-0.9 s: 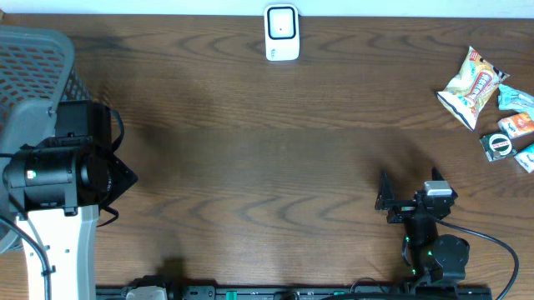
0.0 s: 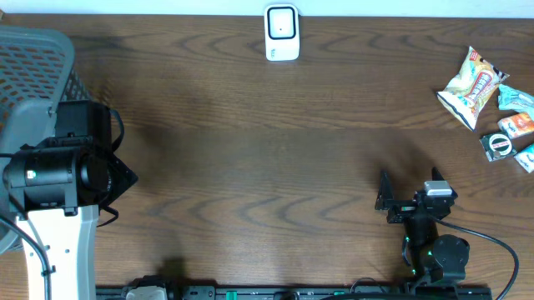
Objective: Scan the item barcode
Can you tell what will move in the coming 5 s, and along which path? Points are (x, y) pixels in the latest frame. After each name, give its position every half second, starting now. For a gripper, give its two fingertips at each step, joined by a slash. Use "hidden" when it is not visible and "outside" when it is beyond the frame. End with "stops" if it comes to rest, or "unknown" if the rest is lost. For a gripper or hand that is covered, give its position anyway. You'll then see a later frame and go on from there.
robot's left gripper: (64, 218)/(109, 182) (56, 207)/(103, 172) (98, 149)/(148, 135) (135, 174)/(182, 176) (138, 168)/(184, 172) (140, 164)/(186, 169) (147, 163)/(192, 169) (144, 170)/(189, 173) (140, 170)/(184, 172) stops

